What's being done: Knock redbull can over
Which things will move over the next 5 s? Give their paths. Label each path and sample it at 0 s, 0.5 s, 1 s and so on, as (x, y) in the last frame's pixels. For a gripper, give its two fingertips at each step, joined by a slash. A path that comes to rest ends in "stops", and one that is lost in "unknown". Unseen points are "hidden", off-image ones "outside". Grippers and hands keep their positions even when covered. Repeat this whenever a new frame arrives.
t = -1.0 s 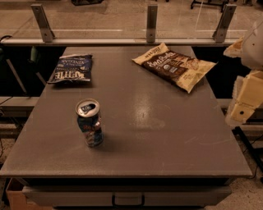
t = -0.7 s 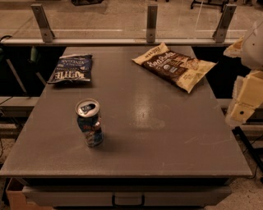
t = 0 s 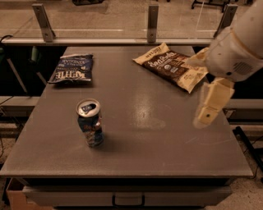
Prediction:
blue and silver Red Bull can: (90, 123) (90, 123) (90, 123) (90, 123) (100, 113) (116, 97) (131, 80) (138, 90) (145, 99) (140, 110) (131, 119)
robot gripper with yellow fingers: (198, 125)/(186, 62) (153, 139)/(139, 81) (123, 149)/(109, 91) (102, 146)/(94, 95) (103, 129)/(98, 90) (116, 107)/(112, 79) (129, 84)/(127, 68) (136, 95)/(132, 79) (144, 105)/(137, 90) (142, 118)/(128, 95) (143, 132)/(115, 80)

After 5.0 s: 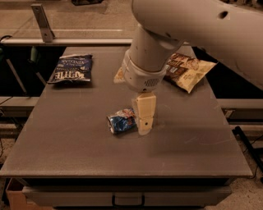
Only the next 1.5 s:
robot gripper with yellow fingers: (143, 132)/(115, 80) (156, 125)/(131, 66) (196, 106)/(180, 45) (241, 94)/(235, 24)

